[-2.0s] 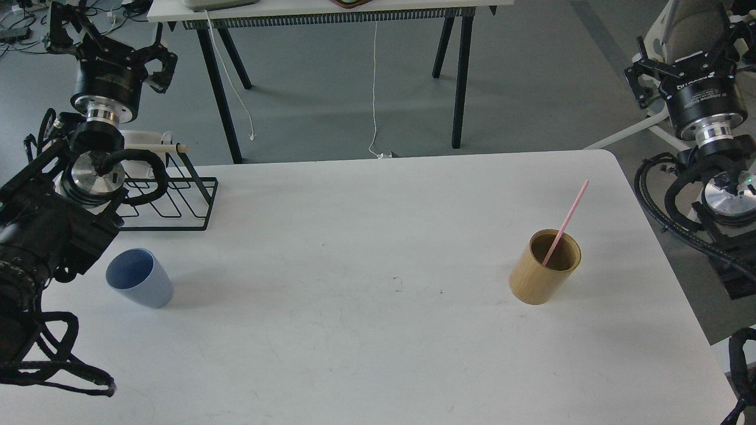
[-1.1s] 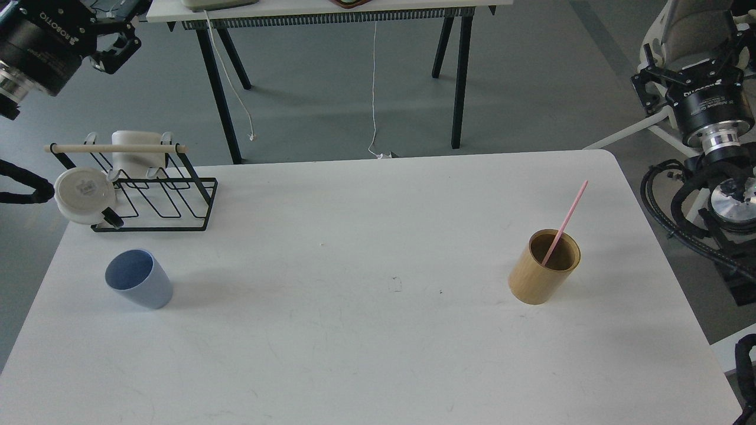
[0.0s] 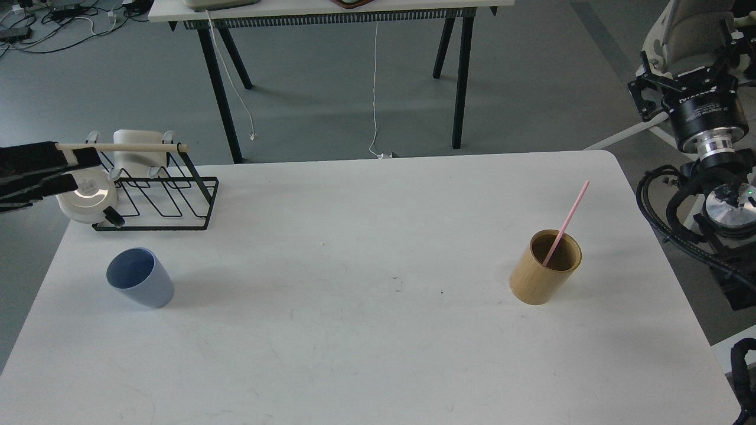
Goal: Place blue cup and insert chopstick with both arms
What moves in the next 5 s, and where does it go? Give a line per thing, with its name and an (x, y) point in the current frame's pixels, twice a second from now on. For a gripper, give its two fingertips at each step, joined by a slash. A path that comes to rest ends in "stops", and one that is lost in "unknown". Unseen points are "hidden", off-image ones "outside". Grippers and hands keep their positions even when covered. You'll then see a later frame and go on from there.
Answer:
blue cup: (139, 279) (139, 279) (139, 279) (139, 279) (170, 264) (276, 240) (371, 263) (398, 278) stops
robot's left gripper: (87, 153)/(66, 179) (117, 229)/(79, 217) (121, 254)/(94, 245) (113, 262)/(107, 260) (128, 234)/(128, 234) (261, 214)/(261, 214) (367, 240)/(367, 239) (395, 257)/(393, 252) (391, 259)/(383, 243) (392, 152)/(373, 138) outside
robot's right gripper: (718, 20)/(647, 48) (722, 17)/(650, 45) (720, 15)/(647, 43) (724, 13)/(651, 41) (724, 4)/(650, 33) outside outside outside outside outside outside/(694, 32)

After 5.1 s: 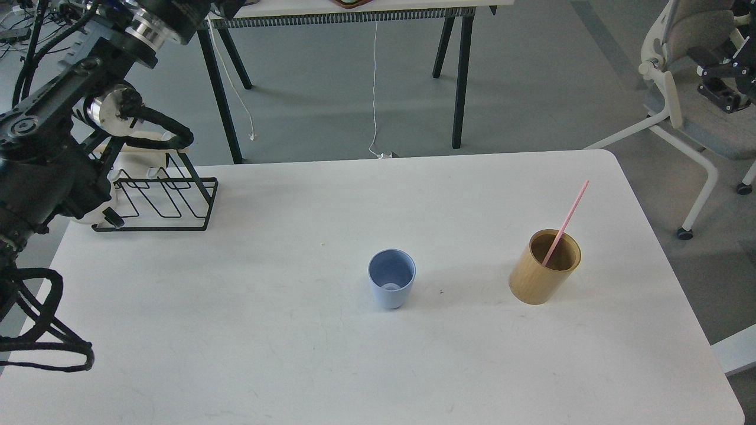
pink chopstick: (560, 234) (560, 234) (560, 234) (560, 234) (560, 234) (560, 233) (574, 226) (597, 148) (496, 153) (418, 201) (392, 226)
robot's left gripper: outside outside outside/(194, 19) outside/(196, 24) outside/(189, 21) outside/(187, 20) outside/(183, 19) outside/(183, 18) outside/(174, 13) outside/(172, 16) outside/(167, 14)
robot's right gripper: outside/(693, 42) (637, 79)/(653, 111) (580, 176)/(607, 184) (557, 212)/(573, 215) (555, 213)/(565, 213) (558, 212)/(560, 212) (574, 200)/(575, 200) (599, 119)/(601, 119) (461, 137)/(462, 137) (406, 181)/(407, 180) (386, 201)/(395, 198)

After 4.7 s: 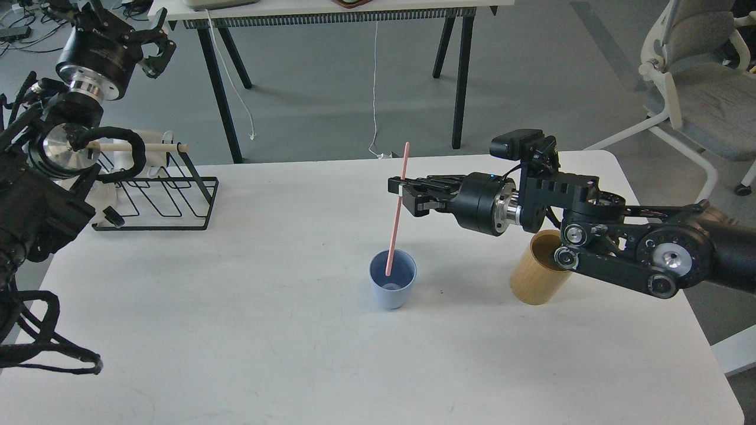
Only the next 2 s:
pink chopstick: (398, 209) (386, 243) (383, 244) stops
robot's left gripper: outside/(168, 15) outside/(167, 15) outside/(171, 11) outside/(179, 6) outside/(193, 1)
robot's right gripper: (390, 185)/(392, 184) (387, 202)/(402, 196) (433, 23)/(465, 39) outside outside

